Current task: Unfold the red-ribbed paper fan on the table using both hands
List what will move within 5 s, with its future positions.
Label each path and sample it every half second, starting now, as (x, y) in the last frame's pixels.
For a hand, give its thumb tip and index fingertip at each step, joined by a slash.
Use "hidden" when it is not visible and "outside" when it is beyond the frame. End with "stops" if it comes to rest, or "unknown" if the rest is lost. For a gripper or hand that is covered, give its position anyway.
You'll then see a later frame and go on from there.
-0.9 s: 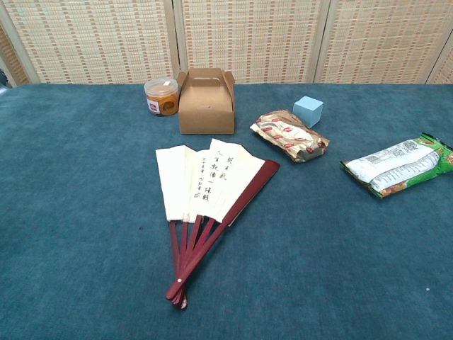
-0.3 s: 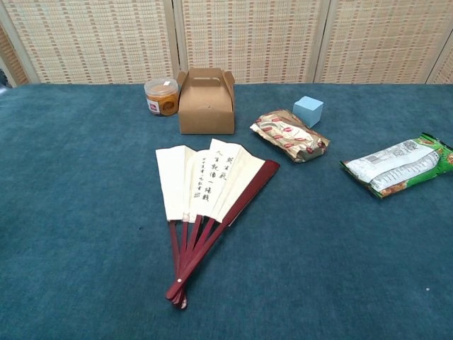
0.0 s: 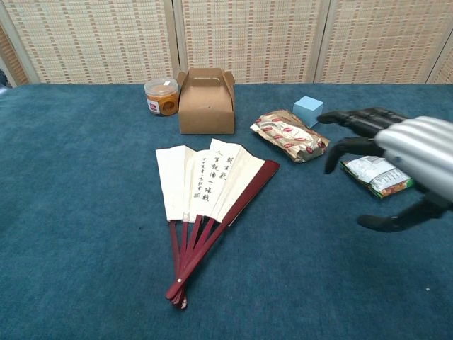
red-ribbed paper fan: (206, 199) (206, 199) (206, 199) (193, 192) (151, 167) (98, 116) (91, 84) (86, 81) (85, 91) (98, 83) (124, 75)
left robot hand: outside outside outside outside outside (29, 166)/(32, 117) (41, 136)/(34, 104) (65, 132)/(55, 104) (71, 130)/(64, 112) (55, 118)/(53, 106) (30, 110)/(31, 99)
right robot hand: (358, 220)/(328, 172) (279, 215)/(263, 187) (245, 210)/(235, 193) (227, 199)/(222, 184) (190, 159)/(186, 146) (153, 85)/(154, 75) (130, 61)/(132, 49) (116, 63)/(119, 50) (108, 70)/(113, 56) (125, 55)/(130, 38) (184, 27)/(188, 10)

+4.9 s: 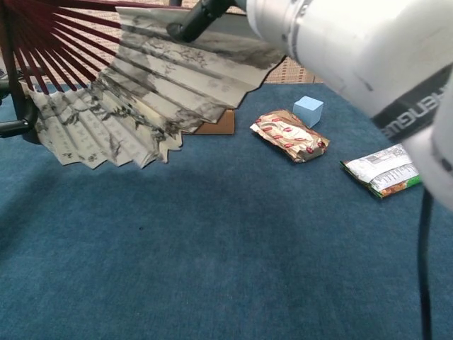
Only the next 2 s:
red-ribbed paper fan: (123, 77) (126, 68) (194, 122) (237, 160) (266, 196)
left robot hand: (32, 108)/(30, 98) (21, 118)/(38, 103) (9, 138)/(30, 114) (9, 153)/(26, 114) (12, 167)/(15, 125)
right robot hand: (171, 28)/(174, 10) (239, 20)/(242, 10) (291, 82)/(294, 72) (353, 161)/(349, 147) (401, 231)/(389, 203)

